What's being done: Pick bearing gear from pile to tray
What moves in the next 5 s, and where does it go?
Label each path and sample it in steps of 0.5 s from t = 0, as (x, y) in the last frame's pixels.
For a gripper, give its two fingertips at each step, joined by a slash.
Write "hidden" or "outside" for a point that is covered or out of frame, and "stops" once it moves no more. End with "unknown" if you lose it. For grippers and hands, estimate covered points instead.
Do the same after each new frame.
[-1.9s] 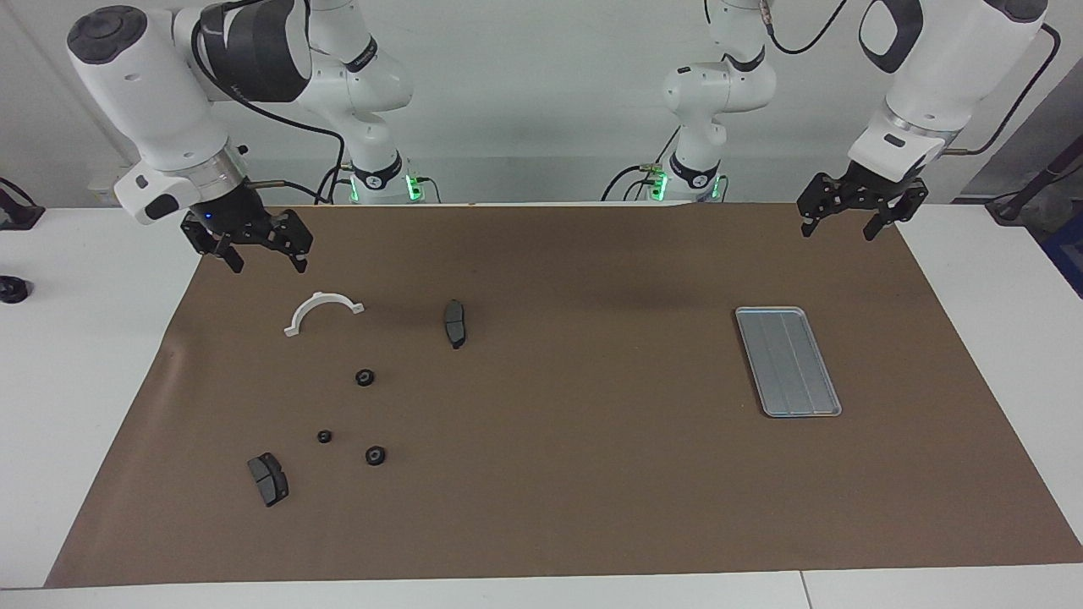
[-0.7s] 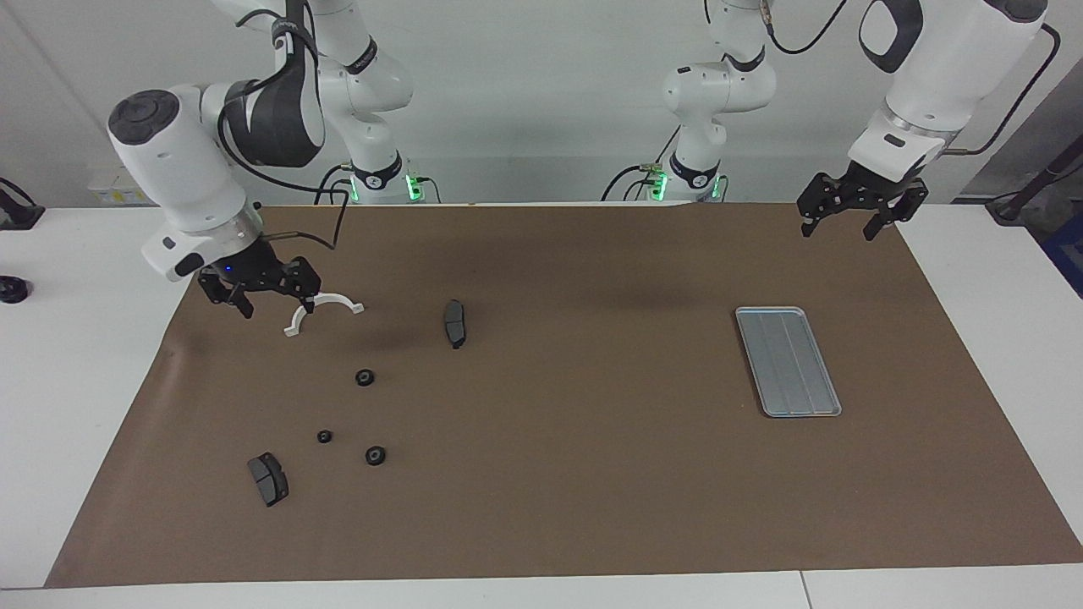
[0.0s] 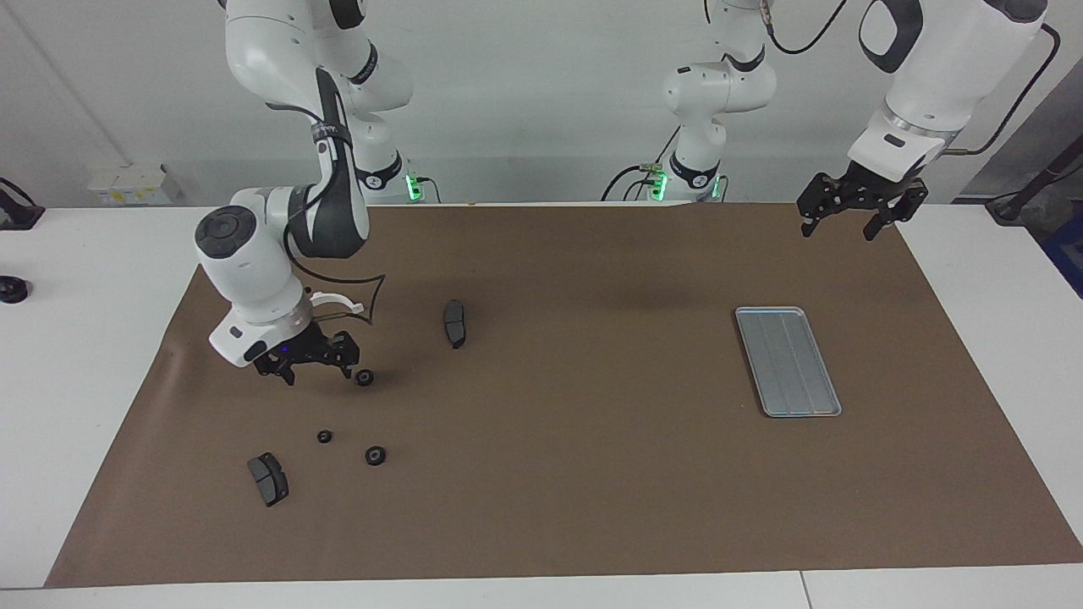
black bearing gear: (364, 377) (364, 377) (364, 377) (364, 377) (364, 377) (364, 377) (370, 385) (456, 380) (542, 358) (598, 359) (641, 340)
robot's left gripper: (810, 231)/(867, 234) (810, 231)/(867, 234) (810, 231)/(867, 234) (810, 231)/(867, 234) (810, 231)/(867, 234) (810, 231)/(867, 234) (810, 231)/(867, 234) (810, 231)/(867, 234) (809, 231)/(867, 234) (791, 256)/(848, 257) (742, 310)/(794, 307)
robot's right gripper: (296, 382)/(348, 376) (338, 391)/(387, 384) (340, 389)/(382, 384) (346, 385)/(380, 382) (351, 380)/(377, 378) (356, 379)/(373, 379) (359, 386)/(378, 386) (448, 384)/(467, 381) (535, 362)/(553, 357) (593, 368)/(610, 361) (639, 346)/(654, 337)

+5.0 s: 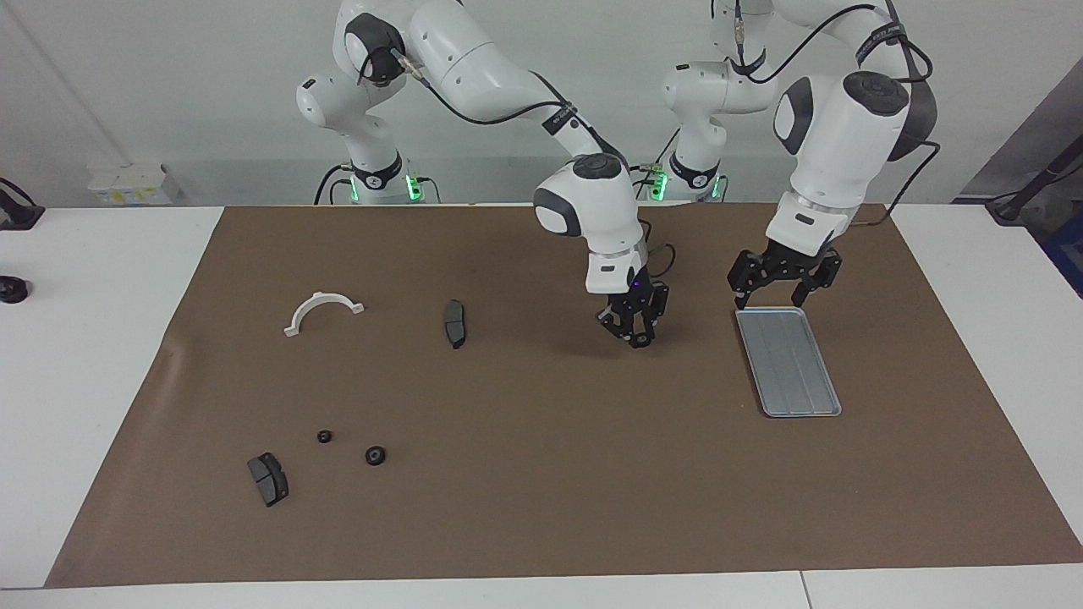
black bearing gear: (640, 340) (653, 338) (647, 351) (643, 360) (643, 360) (643, 360) (643, 360) (643, 360) (643, 360) (657, 357) (702, 348)
robot's left gripper: (744, 305)/(796, 303) (742, 322)/(793, 318) (742, 322)/(792, 318) (722, 339)/(770, 333) (647, 363)/(691, 356) (624, 358)/(664, 349) (630, 360)/(656, 354) (631, 366)/(660, 360) (632, 365)/(658, 360) (637, 364)/(652, 361) (693, 349)/(710, 347)
robot's right gripper: (636, 347)/(651, 339) (649, 345)/(664, 336) (639, 349)/(657, 340) (614, 362)/(635, 353) (467, 420)/(491, 416) (359, 434)/(383, 435) (291, 428)/(315, 429) (300, 438)/(324, 438) (306, 440)/(331, 440) (311, 437)/(333, 437) (317, 434)/(330, 434)

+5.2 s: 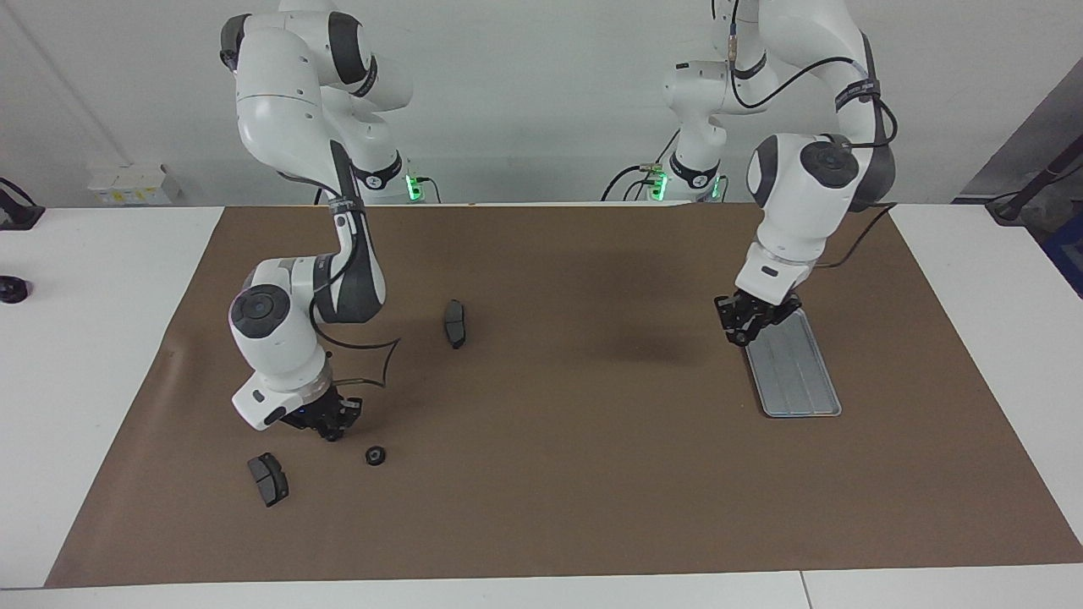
black bearing gear: (741, 338) (788, 337) (780, 337) (775, 342) stops
small black bearing gear: (332, 435) (413, 423) (526, 397) (605, 372) (643, 356) (647, 356) stops
robot's left gripper: (731, 339)/(748, 337) (795, 339)/(813, 339) (771, 337)/(788, 338) (768, 342)/(789, 342) (763, 343)/(808, 341) (791, 353)/(836, 344) (716, 355)/(761, 347) (639, 366)/(672, 358) (632, 359)/(653, 354) stops
robot's right gripper: (325, 434)/(338, 433) (399, 424)/(412, 421) (525, 398)/(537, 392) (611, 377)/(620, 370) (643, 360)/(651, 352) (637, 360)/(652, 348) (613, 378)/(630, 366) (467, 445)/(489, 438) (345, 467)/(373, 462) (347, 467)/(374, 462) (367, 459)/(394, 453)

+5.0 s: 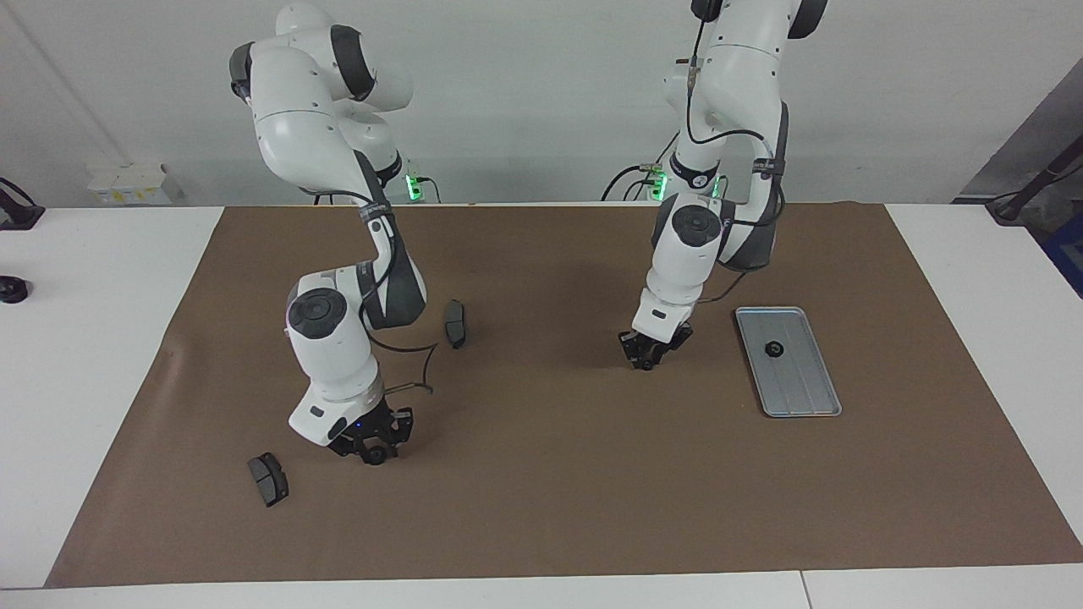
small black bearing gear: (646, 364) (663, 362) (728, 356) (818, 364) (807, 373) stops
black bearing gear: (376, 455) (376, 455) (376, 455) (376, 455) (376, 455) (376, 455) (377, 456) (391, 455) (503, 430) (605, 381) (632, 354)
robot's left gripper: (635, 367)/(654, 363) (640, 366)/(651, 364) (721, 355)/(732, 353) (823, 362)/(835, 361) (802, 375)/(813, 374) (788, 373)/(824, 369) (769, 360)/(814, 354) (750, 338)/(797, 331) (724, 319)/(773, 311) (725, 306)/(775, 298) (729, 307)/(779, 299)
robot's right gripper: (367, 460)/(393, 454) (367, 458)/(393, 452) (355, 448)/(381, 443) (354, 453)/(381, 447) (355, 455)/(381, 450) (363, 456)/(388, 450) (367, 456)/(385, 451) (379, 456)/(398, 450) (495, 433)/(511, 425) (604, 385)/(619, 375) (627, 359)/(639, 350)

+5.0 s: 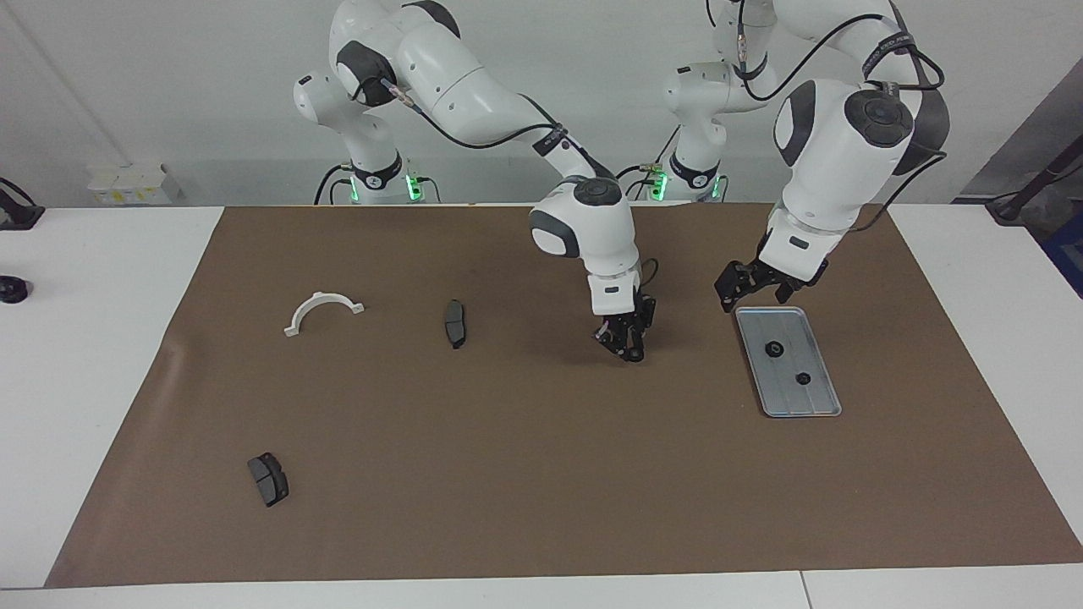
black bearing gear: (633, 354) (628, 362) (628, 362) (628, 362) (628, 362) (628, 362) (628, 362) (628, 362) (628, 362) (650, 361) (718, 353)
robot's left gripper: (729, 307)/(779, 299) (729, 310)/(779, 302) (711, 333)/(759, 326) (654, 349)/(699, 341) (615, 358)/(656, 346) (613, 360)/(653, 349) (609, 363)/(644, 352) (616, 366)/(639, 360) (619, 368)/(639, 362) (629, 369)/(644, 364) (716, 351)/(733, 347)
robot's right gripper: (626, 361)/(638, 351) (615, 366)/(630, 355) (568, 376)/(586, 366) (401, 336)/(426, 327) (292, 280)/(320, 275) (258, 255)/(314, 246) (224, 246)/(286, 240) (211, 239)/(273, 235) (208, 246)/(271, 242) stops

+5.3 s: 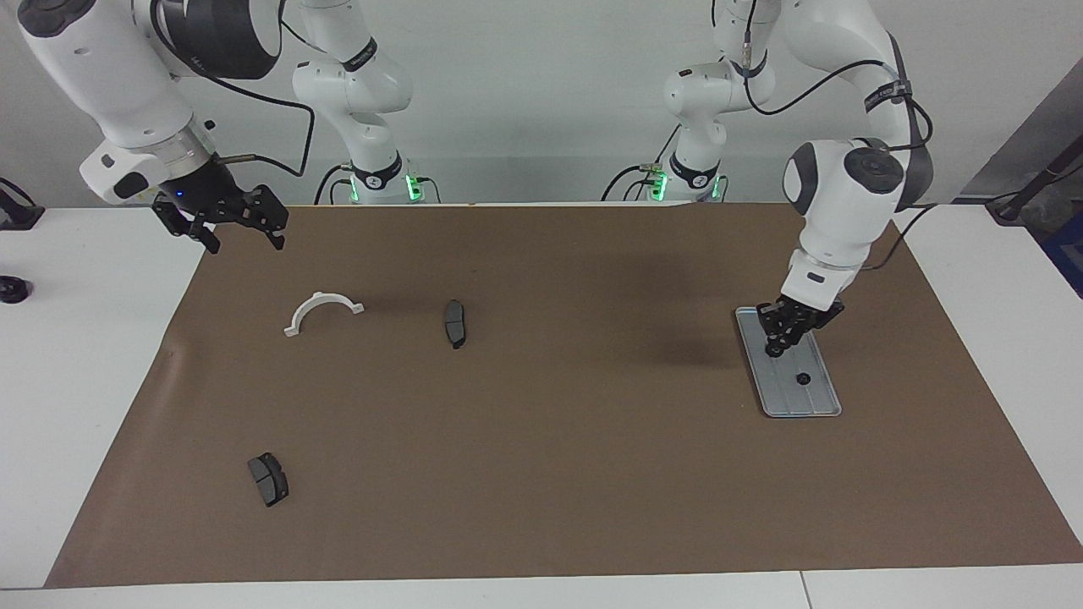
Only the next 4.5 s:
black bearing gear: (777, 343) (813, 328) (793, 328) stops
robot's left gripper: (776, 344)/(794, 341) (809, 330)/(825, 328) (789, 331)/(804, 329) (776, 332)/(813, 327) (772, 324)/(819, 320) (734, 297)/(782, 297) (765, 268)/(815, 263) (811, 253)/(862, 247) (806, 249)/(858, 245) (809, 240)/(861, 237)

